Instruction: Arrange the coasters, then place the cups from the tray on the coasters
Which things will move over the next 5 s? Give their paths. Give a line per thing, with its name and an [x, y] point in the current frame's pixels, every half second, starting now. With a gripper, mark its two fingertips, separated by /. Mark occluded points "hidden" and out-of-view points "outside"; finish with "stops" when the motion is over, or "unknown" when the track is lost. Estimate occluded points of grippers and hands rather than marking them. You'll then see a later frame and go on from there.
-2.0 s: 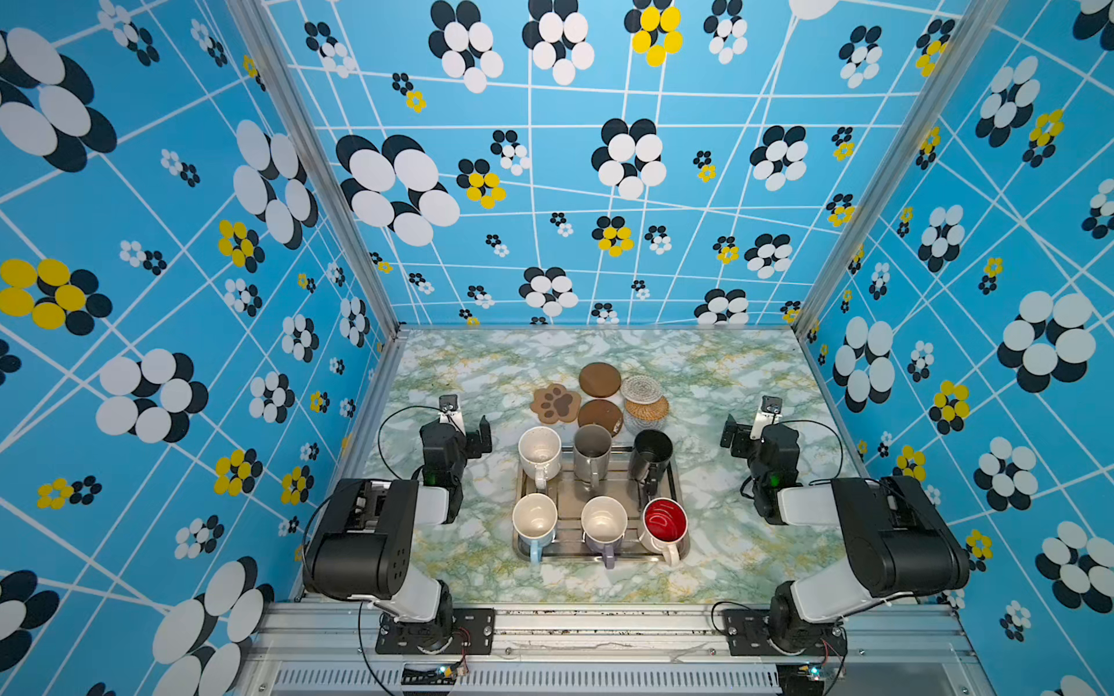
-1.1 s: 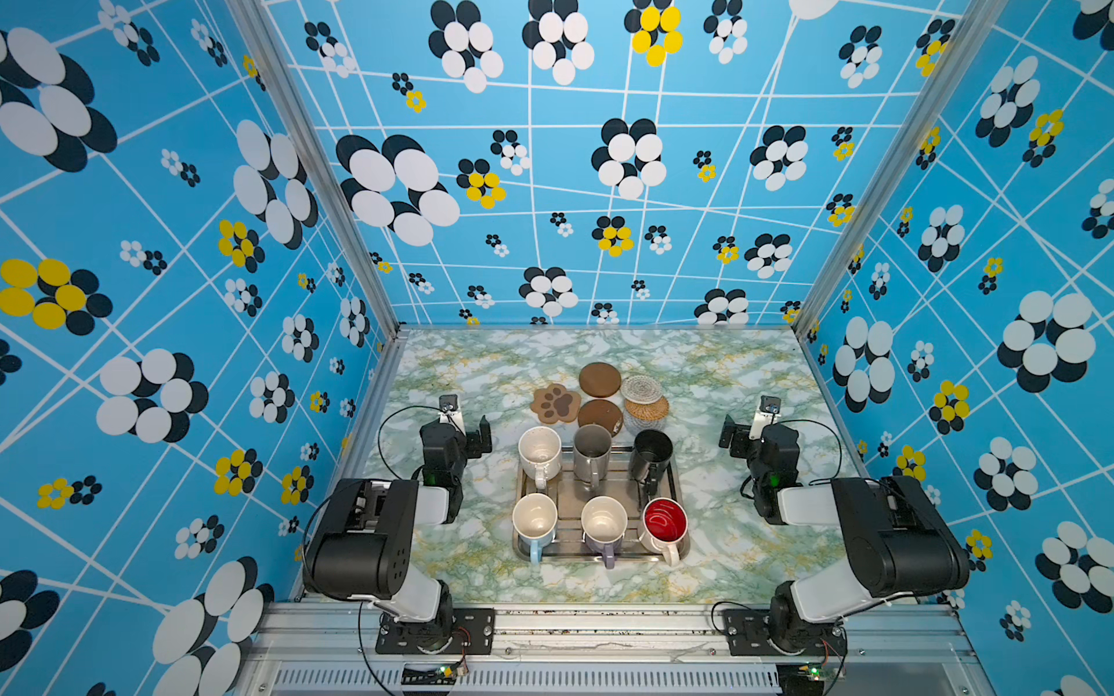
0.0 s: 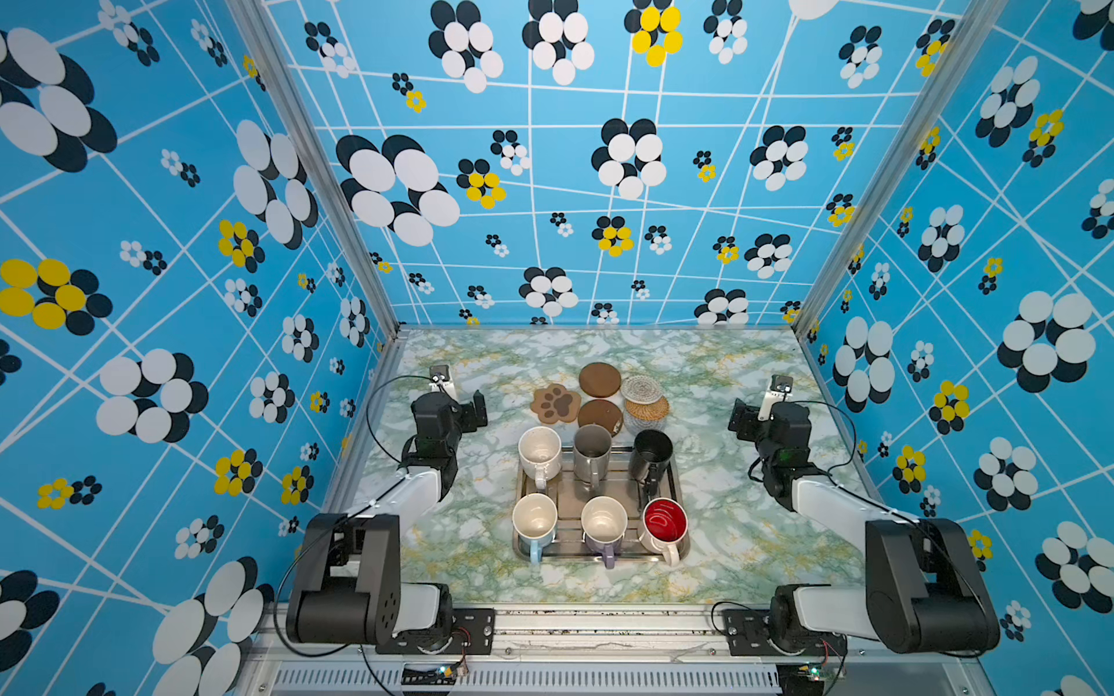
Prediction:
white woven coaster: [641, 390] [641, 390] [641, 390] [641, 390] [641, 390] [641, 390] [640, 390] [637, 388] [646, 381] [680, 380] [701, 396]
robot's left gripper: [436, 399]/[479, 395] [473, 386]/[514, 386] [512, 374]/[552, 378] [533, 370]/[572, 374] [542, 369]/[580, 374] stops
robot's right gripper: [737, 402]/[776, 408] [718, 380]/[747, 387] [672, 375]/[692, 381] [658, 378]/[673, 383] [656, 379]/[668, 384] [656, 385]/[666, 390] [657, 386]/[659, 387] [657, 385]/[657, 386] [660, 375]/[661, 375] [704, 374]/[704, 375] [723, 392]/[724, 393]

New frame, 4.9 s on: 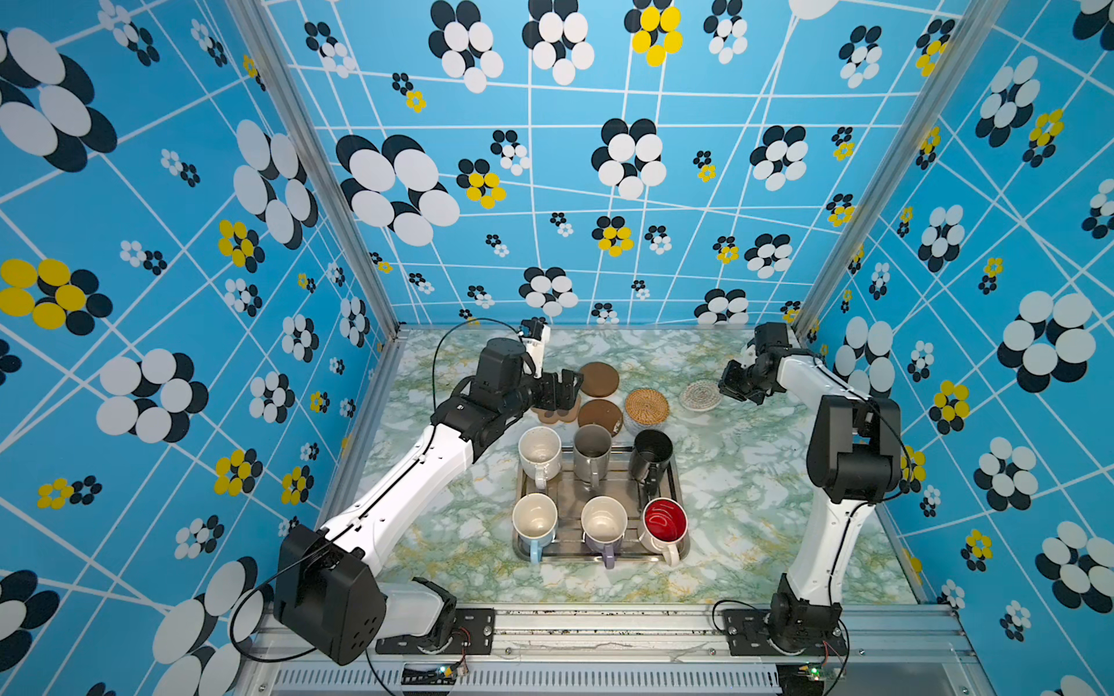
tan wicker coaster: [646, 405] [646, 405] [646, 405] [646, 405] [646, 405] [646, 405] [644, 405] [638, 405] [636, 401] [645, 397] [667, 389]
robot's right gripper: [721, 390]/[722, 391] [726, 393]/[727, 393] [723, 395]/[734, 399] [727, 376]/[740, 382] [688, 385]/[698, 390] [671, 393]/[680, 399] [664, 401]/[672, 407] [655, 403]/[659, 406] [656, 397]/[657, 397] [663, 390]/[664, 390] [689, 385]/[689, 385]

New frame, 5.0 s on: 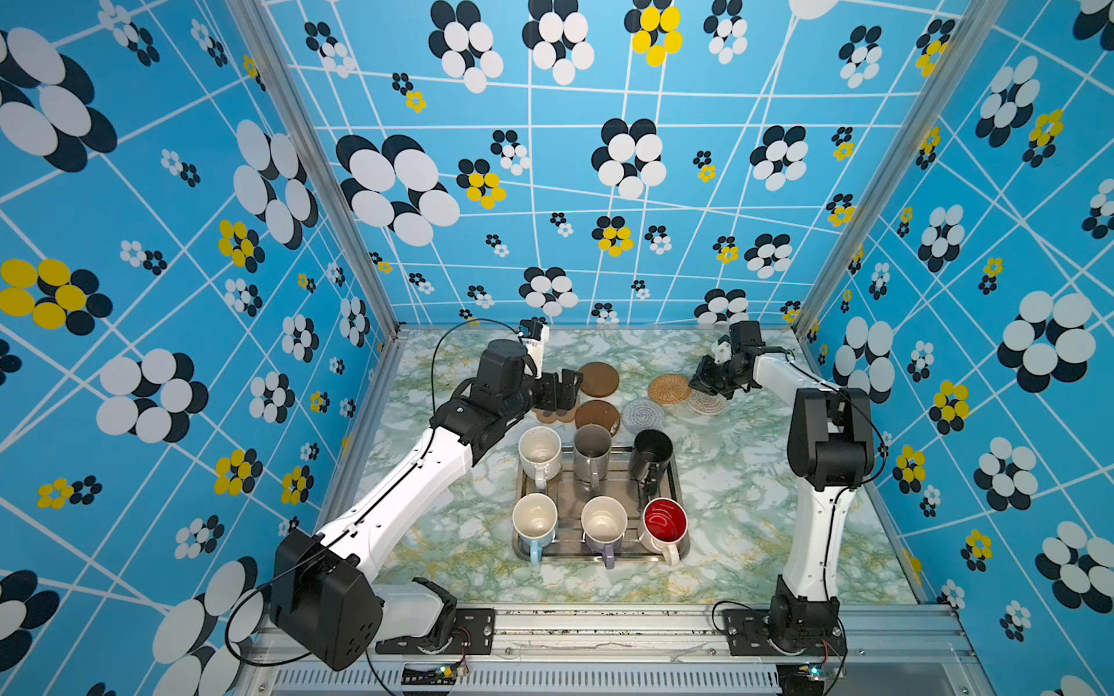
white woven coaster: [705, 398] [705, 399] [710, 401] [725, 402] stops
tan wicker coaster: [668, 388] [668, 389] [671, 388] [684, 388] [685, 391] [681, 394] [684, 400] [689, 414] [693, 426] [693, 425] [690, 406]
robot's right gripper: [689, 384]/[690, 385] [688, 389]/[689, 390] [691, 389]/[691, 389] [709, 390]/[710, 391] [711, 392]/[712, 392] [703, 397]/[704, 397] [706, 400]/[707, 400] [710, 382]/[717, 386] [696, 406]/[698, 407] [692, 426]/[693, 427] [688, 406]/[691, 407]

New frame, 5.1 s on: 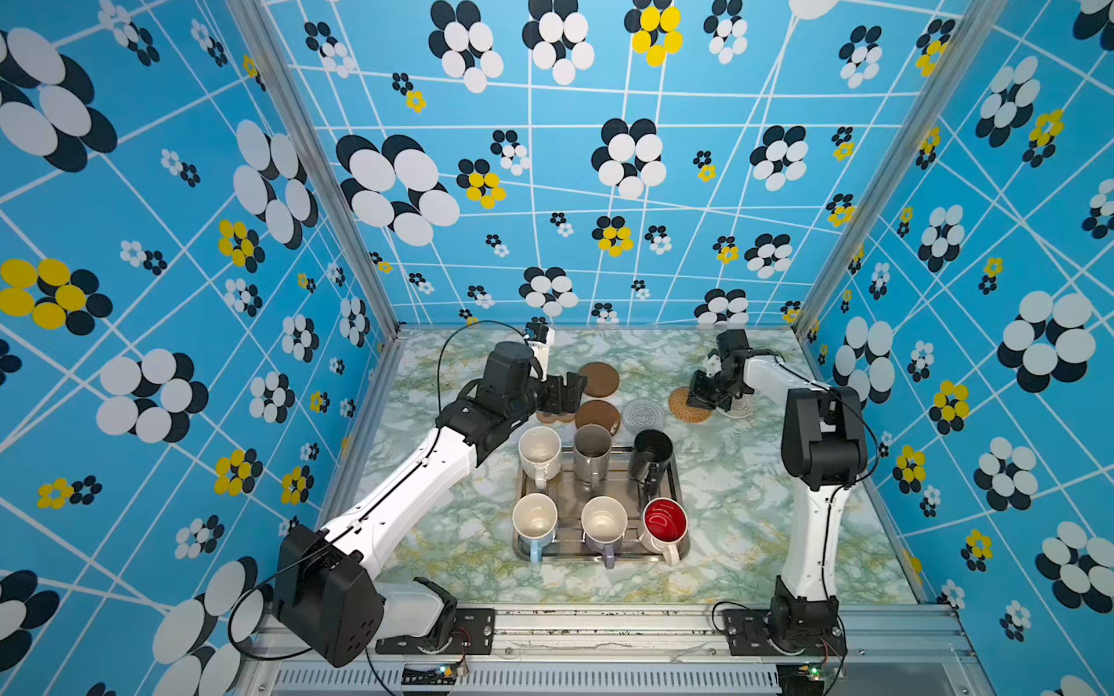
grey round coaster: [642, 414] [642, 414] [642, 414] [642, 412] [641, 405] [651, 398] stops
robot's left gripper: [547, 375]/[586, 380] [547, 375]/[586, 381] [547, 375]/[586, 381] [546, 376]/[585, 382] [542, 377]/[582, 383] [539, 377]/[580, 383] [537, 378]/[577, 384] [549, 351]/[588, 363] [538, 376]/[572, 389] [545, 393]/[575, 403] [548, 395]/[578, 405]
robot's right gripper: [688, 403]/[690, 404] [686, 394]/[690, 396] [653, 386]/[655, 387] [643, 415]/[643, 415] [641, 399]/[641, 400] [658, 393]/[659, 393] [656, 388]/[658, 389] [665, 333]/[674, 337] [665, 370]/[676, 376] stops

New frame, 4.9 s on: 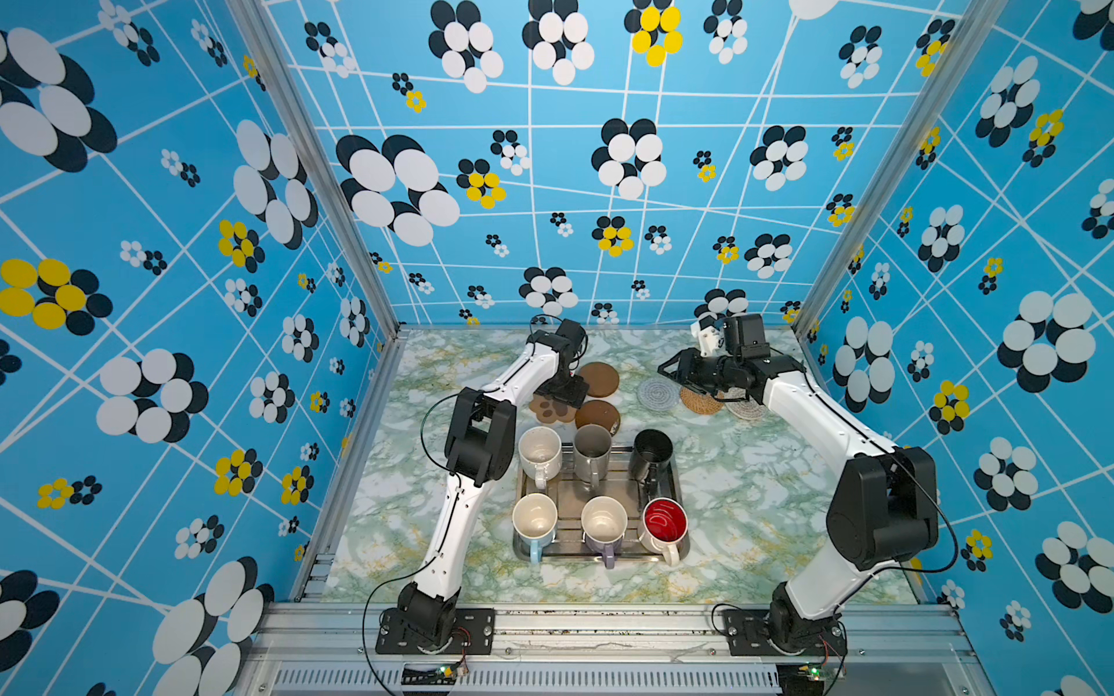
paw-shaped cork coaster: [554, 404] [550, 403] [534, 398] [529, 397] [529, 397] [529, 397] [528, 397] [515, 392] stops
robot's left gripper: [548, 395]/[578, 405] [546, 395]/[577, 406] [528, 388]/[558, 397] [507, 381]/[538, 388] [519, 370]/[551, 376] [527, 400]/[559, 409] [524, 399]/[554, 407] [509, 394]/[538, 401] [499, 388]/[528, 393] [530, 359]/[554, 360] [572, 396]/[572, 396]
robot's right gripper: [659, 369]/[670, 375] [658, 371]/[669, 377] [657, 372]/[669, 379] [657, 373]/[668, 379] [657, 375]/[668, 382] [657, 378]/[668, 385] [656, 380]/[668, 386] [656, 382]/[667, 388] [654, 383]/[665, 390] [637, 376]/[647, 380] [636, 398]/[636, 399]

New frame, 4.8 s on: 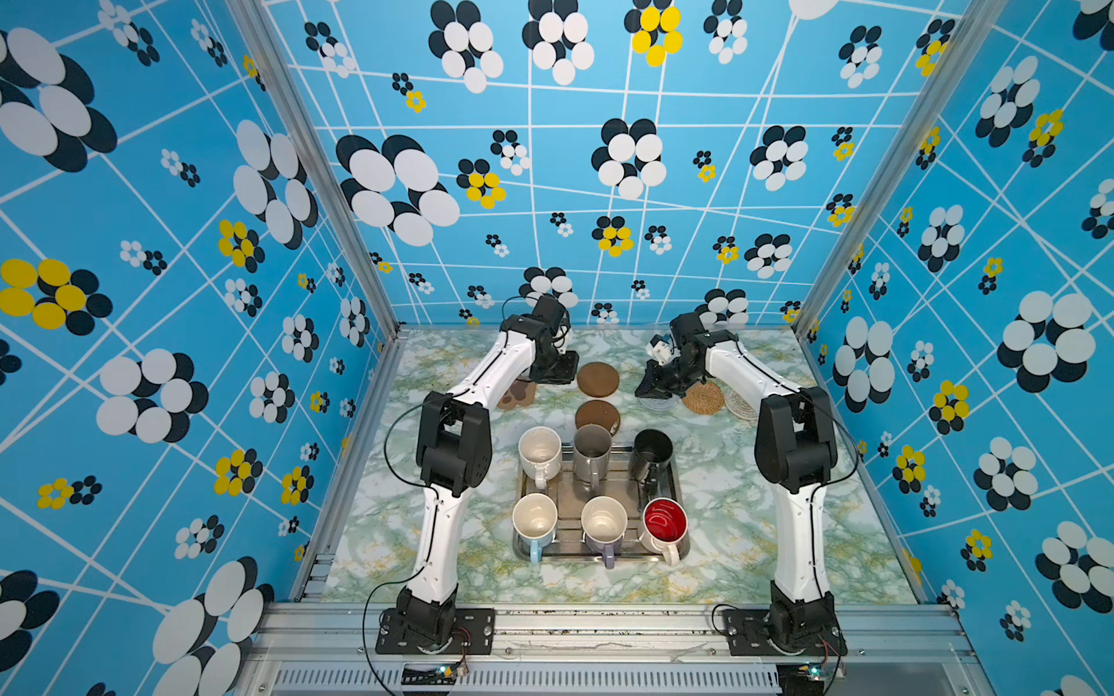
robot's left gripper: [570, 380]/[570, 380] [573, 399]/[573, 399] [571, 410]/[571, 410] [570, 414]/[570, 414] [569, 416]/[569, 416] stops
robot's right gripper: [636, 394]/[639, 395] [630, 408]/[631, 408] [621, 416]/[622, 416] [616, 420]/[617, 420] [614, 421]/[615, 421] [615, 422]/[616, 422] [616, 422]/[616, 422] [619, 424]/[620, 424] [621, 424]/[622, 424] [615, 427]/[615, 427] [607, 422]/[608, 422]

